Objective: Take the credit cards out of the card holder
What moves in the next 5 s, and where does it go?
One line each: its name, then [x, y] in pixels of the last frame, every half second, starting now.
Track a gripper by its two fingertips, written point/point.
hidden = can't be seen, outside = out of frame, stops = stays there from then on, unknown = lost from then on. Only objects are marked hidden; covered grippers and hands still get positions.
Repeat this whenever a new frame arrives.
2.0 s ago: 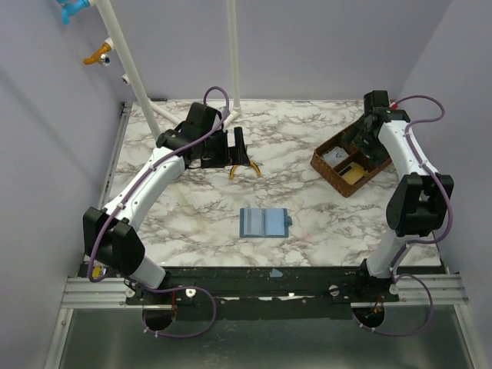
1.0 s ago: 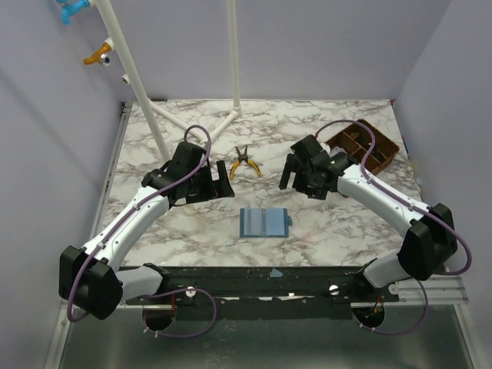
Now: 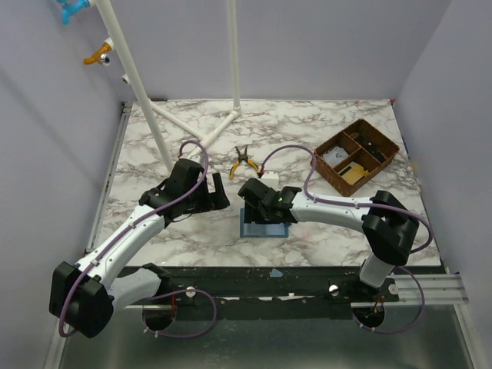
robot's left gripper: [204, 207]/[228, 203] [203, 208]/[228, 204] [204, 208]/[228, 204] [207, 208]/[231, 204] [228, 214]/[230, 213] [239, 219]/[239, 219] [246, 223]/[246, 223] [246, 224]/[246, 224] [249, 224]/[249, 224] [252, 223]/[252, 223] [260, 221]/[260, 221]
robot's right gripper: [248, 218]/[265, 218] [246, 222]/[263, 222] [252, 222]/[259, 221] [258, 222]/[258, 222] [258, 222]/[258, 222] [256, 222]/[256, 222] [256, 222]/[256, 222] [256, 222]/[256, 222] [257, 221]/[264, 223] [267, 213]/[279, 216] [276, 216]/[288, 219]

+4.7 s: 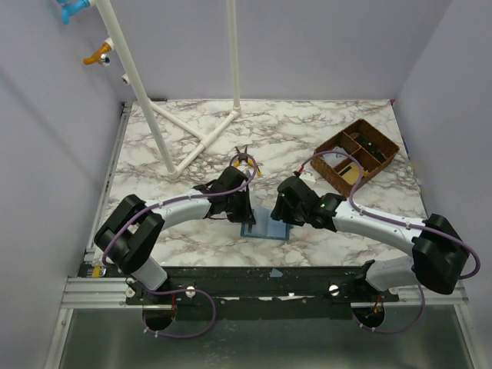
robot's left gripper: [255, 222]/[255, 222] [264, 222]/[264, 222] [274, 222]/[274, 222] [282, 227]/[282, 227] [285, 230]/[285, 230] [289, 233]/[289, 233] [291, 233]/[291, 233] [292, 229]/[292, 229] [275, 223]/[275, 223] [257, 222]/[257, 222] [256, 224]/[256, 224]
robot's right gripper: [272, 215]/[284, 218] [276, 216]/[289, 219] [280, 215]/[293, 219] [289, 215]/[299, 219] [289, 211]/[297, 215] [287, 210]/[294, 213] [288, 214]/[292, 216] [291, 218]/[292, 219] [292, 219]/[295, 220] [284, 201]/[291, 203] [268, 215]/[272, 217]

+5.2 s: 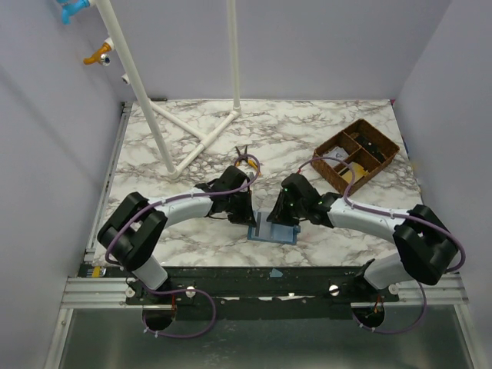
grey card with black stripe: [264, 225] [264, 225] [266, 224] [267, 224] [267, 224] [267, 224] [268, 223] [270, 222] stops
robot's right gripper: [268, 219]/[273, 221] [270, 225]/[274, 226] [267, 222]/[271, 224] [270, 223]/[274, 225] [271, 225]/[273, 226] [274, 226]/[274, 226] [276, 224]/[276, 224] [277, 224]/[277, 224] stops

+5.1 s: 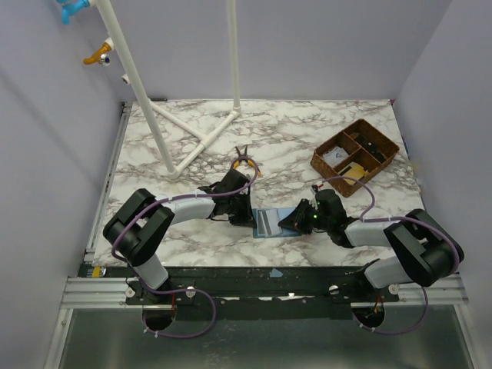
grey card with black stripe: [273, 221] [271, 221] [270, 221] [269, 221] [268, 221] [271, 221] [275, 221] [279, 221] [284, 221] [288, 220] [289, 220]
robot's left gripper: [255, 225]/[255, 225] [255, 225]/[255, 225] [255, 225]/[255, 225] [255, 225]/[255, 225] [255, 225]/[255, 225] [255, 225]/[255, 225] [255, 225]/[255, 225] [255, 225]/[255, 225] [255, 225]/[255, 225] [254, 225]/[254, 225] [245, 217]/[254, 216]
robot's right gripper: [279, 223]/[281, 224] [279, 224]/[280, 225] [278, 224]/[279, 225] [275, 226]/[276, 227] [273, 226]/[275, 227] [275, 227]/[275, 227] [282, 225]/[282, 225] [287, 226]/[287, 226] [292, 226]/[292, 226] [297, 227]/[297, 227] [295, 219]/[295, 219]

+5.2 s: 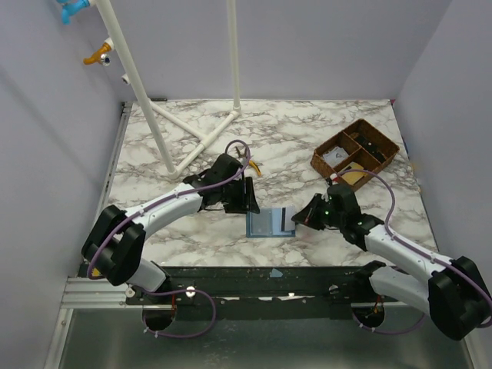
grey card with black stripe: [289, 220] [289, 221] [289, 221] [289, 221] [289, 221] [289, 220] [289, 220] [288, 217] [286, 206] [291, 182] [307, 171]
robot's left gripper: [247, 212]/[259, 211] [257, 214]/[269, 211] [266, 218]/[277, 216] [270, 220]/[279, 218] [274, 221]/[280, 220] [278, 223]/[280, 223] [279, 224]/[280, 224] [279, 224]/[280, 224] [266, 206]/[267, 206] [251, 205]/[255, 205] [232, 191]/[255, 189]
robot's right gripper: [293, 218]/[293, 218] [289, 216]/[294, 218] [295, 226]/[302, 231] [293, 225]/[298, 229] [292, 226]/[296, 229] [292, 226]/[295, 228] [290, 224]/[292, 226] [287, 221]/[287, 221] [285, 214]/[285, 214] [290, 188]/[290, 188] [306, 182]/[306, 182]

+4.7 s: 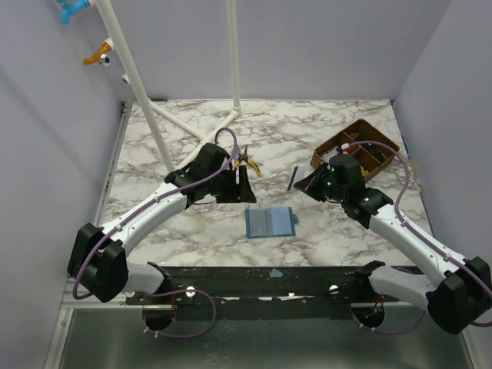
grey card with black stripe: [297, 178] [314, 166] [338, 151] [334, 156] [334, 157] [334, 158] hidden [334, 158] stops
robot's left gripper: [241, 201]/[255, 200] [224, 186]/[248, 183] [220, 173]/[244, 171] [220, 171]/[244, 168] [219, 171]/[243, 168] [221, 177]/[244, 173] [224, 194]/[247, 191] [224, 211]/[246, 208] [214, 209]/[236, 204] [209, 208]/[231, 202] [210, 211]/[231, 205]
robot's right gripper: [297, 184]/[297, 184] [312, 172]/[312, 172] [337, 144]/[337, 144] [333, 147]/[336, 150] [326, 137]/[340, 153] [327, 137]/[344, 155] [308, 156]/[329, 171] [283, 181]/[306, 189] [266, 193]/[290, 197] [255, 212]/[274, 212] [252, 221]/[269, 220]

